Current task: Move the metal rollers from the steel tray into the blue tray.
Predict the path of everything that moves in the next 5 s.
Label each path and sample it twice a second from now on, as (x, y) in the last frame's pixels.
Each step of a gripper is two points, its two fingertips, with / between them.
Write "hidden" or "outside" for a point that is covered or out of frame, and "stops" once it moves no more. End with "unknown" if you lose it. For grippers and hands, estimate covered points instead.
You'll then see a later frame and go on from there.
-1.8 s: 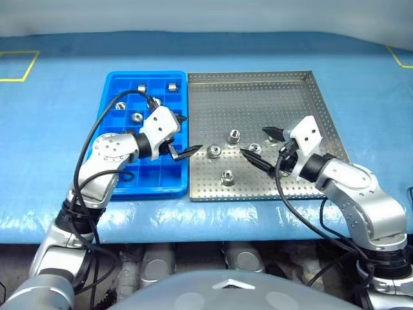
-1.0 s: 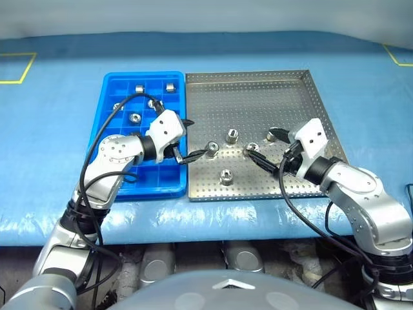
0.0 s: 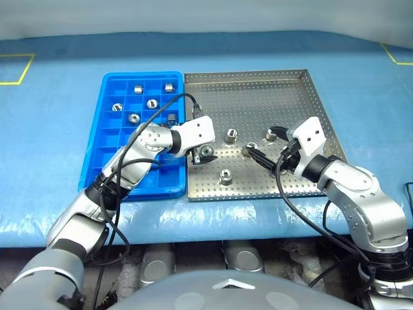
metal roller: (206, 152) (203, 151) (200, 152) (197, 153) (195, 152) (193, 151) (191, 149) (186, 149) (182, 150) (182, 147) (176, 146)
metal roller: (225, 177) (222, 176) (222, 176) (222, 176) (222, 176) (222, 176) (222, 176) (219, 175) (216, 175) (215, 175) (211, 175)
metal roller: (231, 136) (227, 135) (226, 135) (226, 135) (226, 135) (226, 135) (226, 135) (222, 135) (218, 134) (217, 134) (212, 134)
metal roller: (250, 150) (246, 148) (245, 148) (246, 148) (246, 148) (246, 148) (245, 148) (242, 147) (237, 146) (236, 146) (232, 145)
metal roller: (271, 134) (267, 132) (266, 132) (266, 132) (267, 132) (267, 132) (266, 132) (262, 130) (258, 128) (256, 128) (251, 127)
metal roller: (279, 169) (275, 167) (273, 167) (274, 167) (274, 167) (274, 167) (274, 167) (270, 165) (265, 163) (264, 163) (259, 161)
left gripper: (217, 157)/(208, 133) (214, 154)/(206, 134) (210, 154)/(203, 135) (206, 156)/(200, 136) (203, 157)/(198, 137) (203, 152)/(197, 135) (199, 151)/(195, 134) (192, 155)/(194, 135) (190, 157)/(194, 136) (192, 150)/(193, 136) (183, 124)/(181, 112)
right gripper: (246, 147)/(269, 128) (247, 146)/(271, 127) (246, 146)/(270, 128) (245, 147)/(268, 128) (244, 147)/(267, 128) (244, 146)/(267, 128) (243, 145)/(266, 126) (239, 144)/(262, 126) (238, 144)/(262, 126) (238, 144)/(261, 125) (218, 138)/(239, 119)

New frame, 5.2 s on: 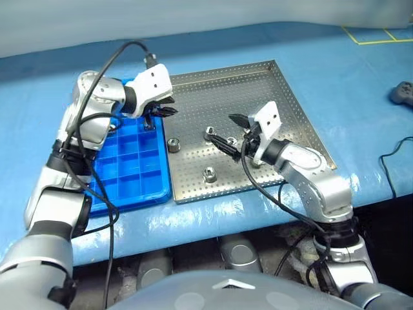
metal roller: (173, 145) (187, 143) (196, 137) (197, 130) (195, 116) (168, 121) (173, 125) (158, 129) (160, 123) stops
metal roller: (209, 174) (220, 176) (226, 177) (226, 177) (225, 176) (229, 178) stops
metal roller: (210, 134) hidden hidden hidden (231, 136) hidden hidden hidden hidden hidden hidden
metal roller: (230, 144) hidden (250, 150) (250, 150) (250, 150) hidden hidden hidden hidden hidden hidden
metal roller: (248, 126) (265, 130) hidden hidden hidden (279, 136) (279, 136) (277, 136) (281, 138) stops
metal roller: (256, 160) (270, 167) hidden hidden hidden hidden hidden (283, 171) (286, 173) stops
left gripper: (179, 111)/(175, 101) (160, 123)/(155, 114) (156, 129)/(149, 119) (163, 132)/(157, 123) (159, 133)/(152, 125) (128, 130)/(121, 123) (132, 130)/(124, 123) (130, 131)/(121, 125) (126, 132)/(117, 126) stops
right gripper: (208, 135)/(228, 116) (183, 158)/(193, 137) (189, 155)/(199, 134) (193, 135)/(201, 126) (188, 119)/(197, 111) (163, 126)/(174, 116) (168, 131)/(179, 120) (154, 134)/(165, 123) (156, 130)/(167, 119) stops

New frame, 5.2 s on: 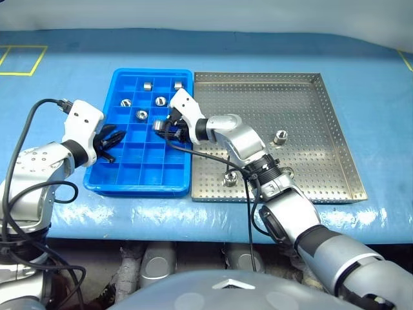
metal roller: (159, 126) (161, 136) hidden (136, 145) hidden hidden (137, 144) (137, 144) (142, 142) (152, 138) (157, 137)
metal roller: (230, 178) (233, 179) (225, 178) (213, 175) (213, 175) (213, 175) (214, 174) (196, 152) (161, 124) (131, 128) (118, 130)
metal roller: hidden hidden hidden hidden (216, 134) (216, 134) (217, 134) (217, 134) (222, 134) (231, 135) (236, 136)
metal roller: hidden hidden (250, 150) (235, 145) (236, 145) (236, 145) (236, 145) (237, 146) (237, 146) hidden hidden
metal roller: (281, 138) (283, 139) hidden (255, 127) (256, 127) (256, 128) (256, 128) (257, 128) (262, 130) (272, 134) (277, 135)
metal roller: (286, 173) hidden (278, 170) (263, 162) (264, 162) (264, 162) (265, 163) (265, 163) (269, 165) (278, 169) (283, 171)
left gripper: (126, 132)/(117, 125) (155, 129)/(147, 122) (211, 142)/(206, 132) (228, 164)/(226, 151) (217, 176)/(214, 148) (217, 179)/(214, 156) (216, 181)/(214, 164) (201, 158)/(196, 143) (170, 129)/(160, 116) (140, 132)/(129, 121) (136, 127)/(118, 115)
right gripper: (155, 132)/(166, 120) (174, 120)/(190, 100) (229, 135)/(250, 117) (252, 148)/(277, 134) (247, 150)/(271, 136) (237, 157)/(259, 140) (227, 163)/(246, 145) (222, 168)/(240, 148) (217, 171)/(233, 151) (210, 173)/(225, 151) (209, 172)/(223, 151)

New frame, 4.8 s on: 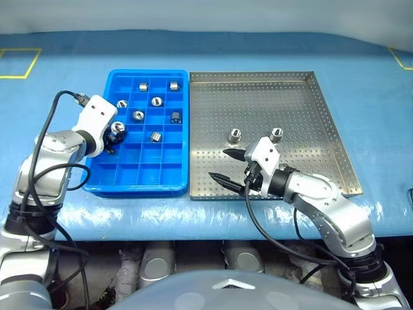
metal roller: (156, 137) (158, 136) hidden (134, 145) (128, 148) (136, 145) (136, 145) hidden (151, 139) (157, 137) (161, 136)
metal roller: (117, 129) (119, 132) (108, 137) (91, 147) (85, 150) (92, 146) (92, 146) (95, 145) (106, 138) (116, 132) (121, 131)
metal roller: (234, 136) (237, 136) (228, 135) (213, 132) (205, 131) (199, 128) (199, 126) (189, 127) (143, 135) (116, 155) (108, 172)
metal roller: hidden hidden (248, 149) (232, 145) (227, 143) (235, 145) (235, 145) (235, 145) hidden hidden (259, 152)
metal roller: (276, 135) (279, 136) (270, 132) (252, 127) (247, 125) (254, 127) (254, 127) (256, 128) (267, 132) (277, 136) (281, 138)
metal roller: (282, 170) (285, 172) hidden (260, 161) (256, 158) (263, 162) (263, 162) (265, 163) (274, 167) (281, 170) hidden
left gripper: (127, 133)/(116, 123) (150, 118)/(123, 103) (225, 131)/(208, 116) (223, 136)/(210, 123) (217, 132)/(204, 123) (211, 130)/(196, 120) (207, 133)/(195, 119) (197, 132)/(185, 121) (155, 141)/(139, 128) (130, 155)/(110, 143) (124, 163)/(101, 149)
right gripper: (208, 172)/(223, 151) (209, 172)/(223, 150) (223, 167)/(241, 149) (234, 154)/(256, 140) (232, 151)/(255, 136) (229, 153)/(250, 138) (228, 153)/(249, 137) (222, 155)/(242, 137) (192, 167)/(207, 144) (176, 176)/(188, 148) (176, 178)/(188, 151)

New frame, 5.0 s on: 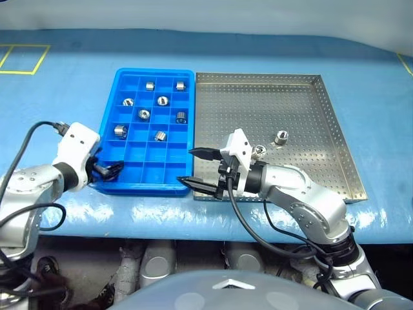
metal roller: (161, 136) hidden (136, 145) (128, 149) (132, 147) (136, 145) (158, 137) (157, 138) (151, 139) (146, 141) (146, 141)
metal roller: (121, 131) (117, 132) (92, 146) (84, 152) (88, 149) (92, 147) (118, 132) hidden hidden (105, 139) (105, 139)
metal roller: (108, 172) hidden (89, 188) (82, 194) (85, 191) (89, 188) (109, 173) (108, 174) hidden hidden hidden
metal roller: (259, 152) hidden (235, 145) (228, 143) (190, 121) (152, 99) (127, 146) (132, 155) hidden hidden hidden
metal roller: (281, 138) (279, 136) (254, 127) (247, 125) (251, 127) (255, 128) (279, 136) (277, 136) (272, 133) (267, 131) (267, 130)
metal roller: hidden hidden (263, 162) (256, 159) hidden hidden hidden hidden hidden (274, 166) (274, 166)
left gripper: (124, 163)/(101, 149) (206, 143)/(188, 124) (248, 153)/(236, 132) (237, 156)/(228, 134) (200, 131)/(187, 113) (162, 107)/(147, 92) (136, 151)/(121, 139) (145, 154)/(124, 145) (199, 169)/(185, 151) (232, 177)/(223, 153) (229, 175)/(219, 152)
right gripper: (176, 178)/(188, 151) (216, 165)/(234, 147) (231, 166)/(252, 150) (232, 165)/(254, 149) (225, 168)/(245, 150) (219, 170)/(236, 151) (205, 172)/(219, 151) (207, 172)/(223, 151) (242, 149)/(257, 134) (262, 132)/(276, 121) (260, 132)/(274, 123)

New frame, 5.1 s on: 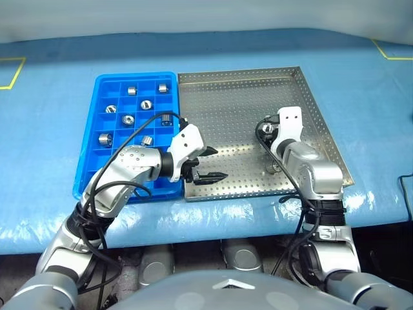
metal roller: (267, 130) (244, 117) (173, 143) (152, 162) (145, 172) (146, 179) (141, 184) (142, 184) (142, 184) (145, 183) (149, 180)
metal roller: (274, 166) (272, 166) hidden (279, 169) (279, 170) (277, 167) (272, 164) (271, 162) (247, 143) (209, 141) (178, 150)
left gripper: (228, 175)/(219, 152) (193, 156)/(181, 136) (157, 139)/(141, 121) (150, 134)/(132, 116) (166, 141)/(150, 122) (200, 155)/(187, 134) (223, 164)/(212, 143) (219, 162)/(207, 142) (191, 141)/(176, 122) (167, 130)/(149, 113) (154, 128)/(134, 113)
right gripper: (259, 132)/(274, 123) (234, 119)/(252, 112) (162, 150)/(179, 136) (143, 170)/(160, 156) (161, 170)/(178, 156) (224, 152)/(241, 142) (262, 148)/(279, 139) (260, 157)/(277, 148) (234, 145)/(253, 136) (198, 143)/(216, 134) (170, 150)/(185, 141)

